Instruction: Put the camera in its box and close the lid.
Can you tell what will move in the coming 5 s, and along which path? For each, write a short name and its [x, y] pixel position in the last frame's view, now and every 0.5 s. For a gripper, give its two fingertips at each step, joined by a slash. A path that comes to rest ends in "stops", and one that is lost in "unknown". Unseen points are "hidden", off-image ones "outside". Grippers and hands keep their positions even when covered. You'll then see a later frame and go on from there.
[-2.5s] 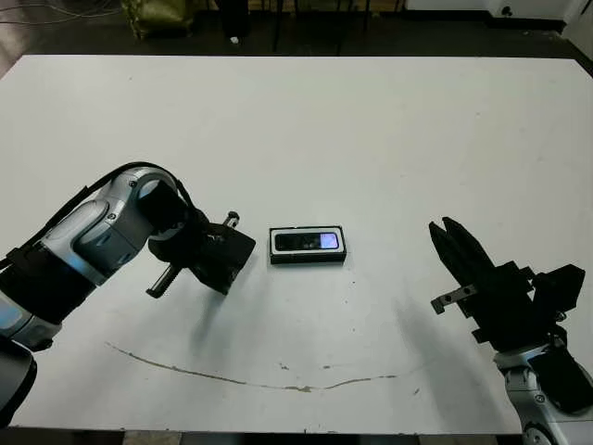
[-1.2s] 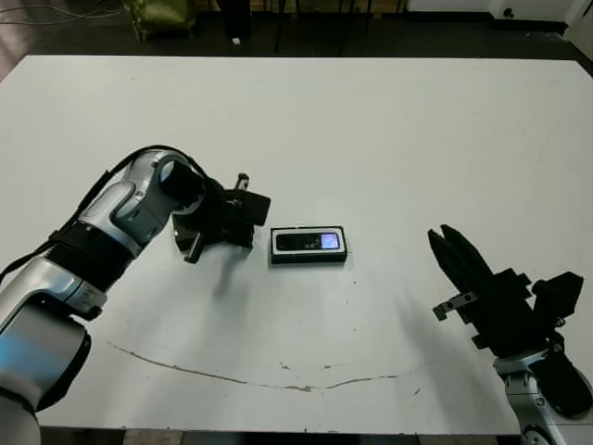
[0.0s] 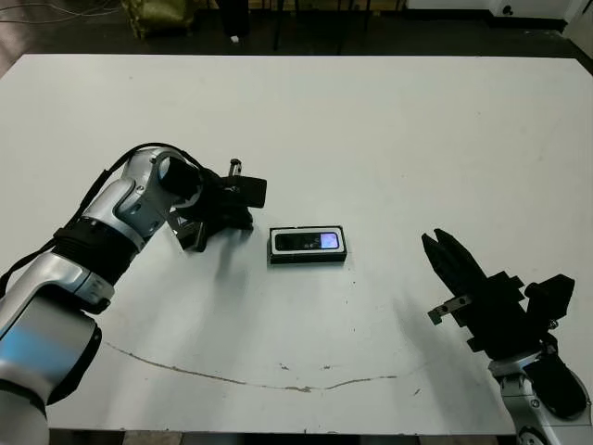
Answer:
left gripper: [252, 222]/[252, 229] [265, 203]/[267, 211] [262, 155]/[265, 163] [168, 120]/[193, 136] [131, 148]/[182, 183] [150, 166]/[205, 210] [157, 174]/[207, 217] [164, 181]/[209, 222] [168, 186]/[211, 224] [170, 190]/[213, 226] [174, 195]/[214, 227]
right gripper: [423, 234]/[435, 229] [419, 237]/[431, 232] [416, 240]/[428, 234] [414, 240]/[426, 235] stops

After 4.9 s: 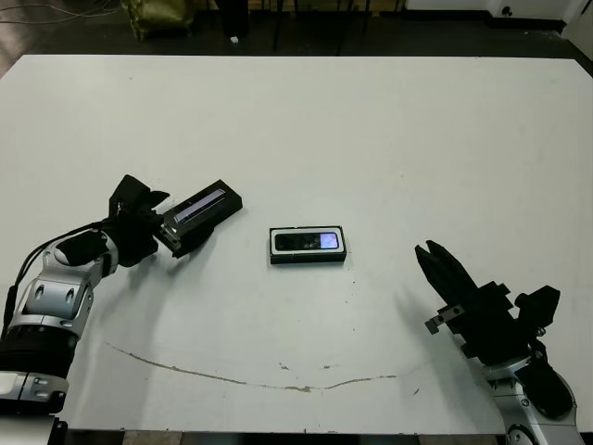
black box lid: [202, 213] [201, 210] [204, 208] [233, 165] [256, 203] [270, 208] [286, 215] [290, 222] [293, 229] [298, 234] [306, 237]
left gripper: [170, 194]/[214, 227] [188, 201]/[212, 224] [189, 198]/[214, 224] [212, 156]/[238, 192] [235, 191]/[258, 228] [251, 196]/[270, 233] [269, 200]/[282, 239] [273, 206]/[284, 246] [277, 212]/[287, 253] [282, 218]/[292, 258] [290, 220]/[300, 262]

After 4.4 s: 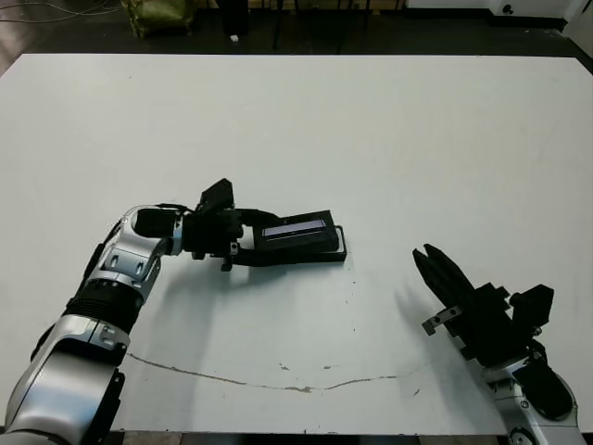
black box lid: [296, 234] [305, 237] [312, 240] [315, 243] [311, 244] stops
left gripper: [281, 218]/[290, 258] [288, 219]/[298, 261] [296, 221]/[305, 265] [299, 222]/[307, 266] [312, 222]/[313, 274] [317, 217]/[315, 277] [312, 208]/[314, 271] [310, 207]/[315, 259] [310, 211]/[318, 243] [310, 215]/[320, 226] [306, 220]/[315, 224]

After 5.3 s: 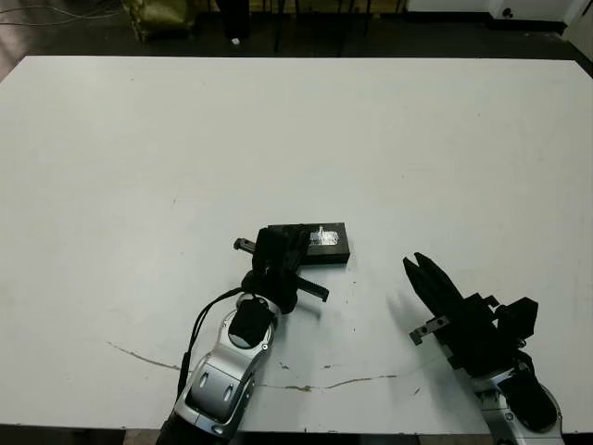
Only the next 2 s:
left gripper: [302, 224]/[310, 228] [267, 211]/[275, 214] [232, 198]/[240, 199] [88, 162]/[100, 163] [103, 168]/[114, 168]
right gripper: [404, 257]/[415, 252] [408, 254]/[420, 249] [412, 251]/[424, 246] [441, 214]/[456, 210] [462, 179]/[478, 176]

